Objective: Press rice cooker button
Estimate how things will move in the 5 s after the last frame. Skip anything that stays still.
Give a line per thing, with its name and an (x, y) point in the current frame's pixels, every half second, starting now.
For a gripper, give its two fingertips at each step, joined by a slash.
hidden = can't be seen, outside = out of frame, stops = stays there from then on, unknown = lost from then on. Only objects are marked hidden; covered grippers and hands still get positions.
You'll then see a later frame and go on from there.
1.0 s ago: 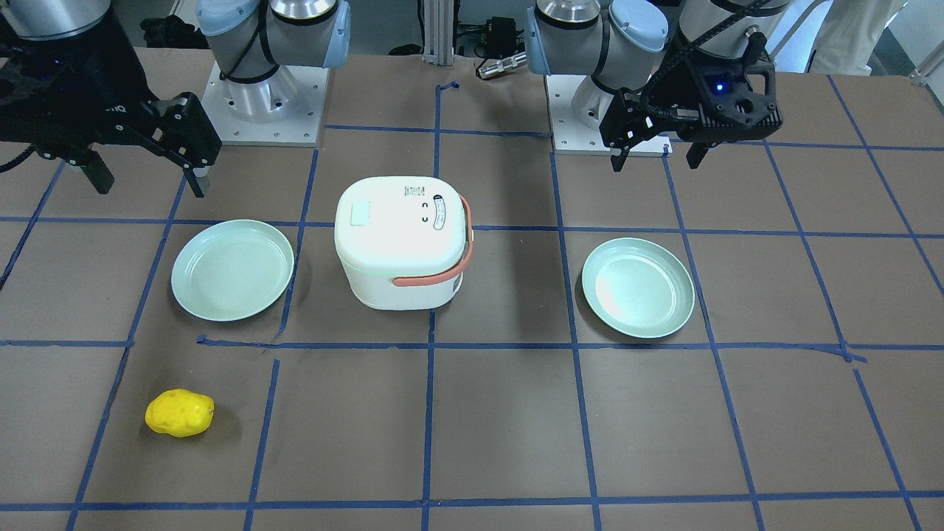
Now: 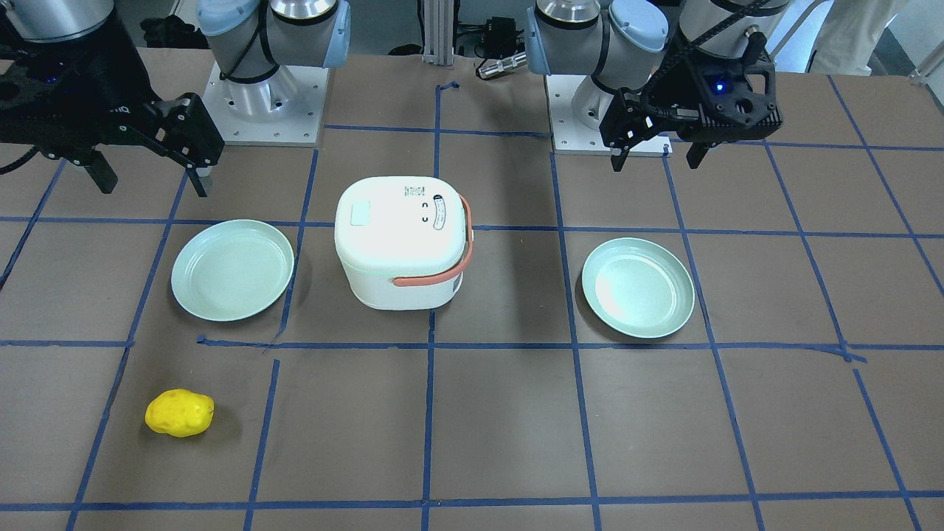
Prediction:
white rice cooker lid: (400, 223) (400, 223) (400, 223) (400, 223) (400, 223) (400, 223) (400, 223) (400, 223) (400, 223) (399, 220) (432, 196)
robot's right gripper: (202, 192)/(114, 186) (202, 190)/(114, 185) (205, 189)/(122, 185) (229, 177)/(195, 177) (303, 175)/(302, 175) (354, 186)/(353, 186) (361, 198)/(358, 198) (360, 207)/(357, 207) (360, 210)/(356, 211) (363, 213)/(339, 214) (320, 220)/(250, 217)

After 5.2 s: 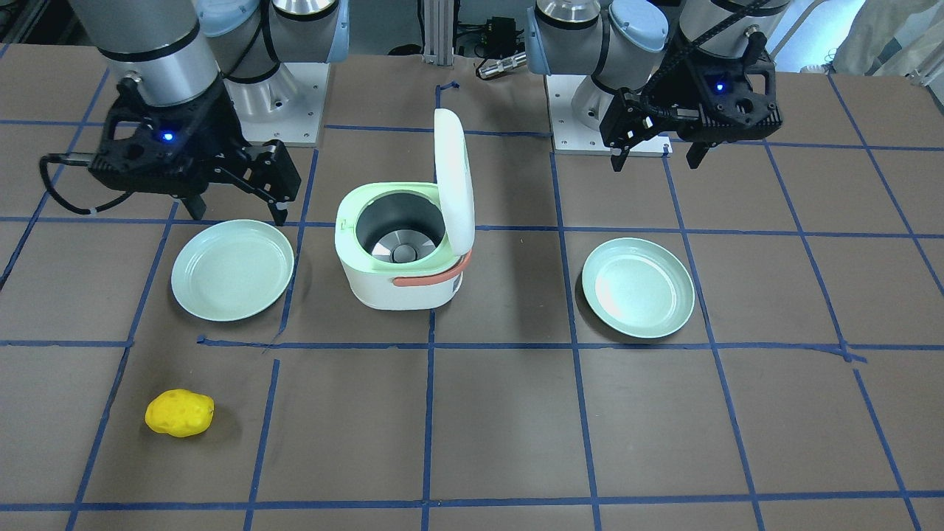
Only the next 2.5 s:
robot's right gripper: (282, 221)/(207, 215) (217, 223)/(137, 215) (215, 219)/(134, 213) (223, 209)/(141, 207) (207, 198)/(121, 194) (210, 194)/(125, 190)

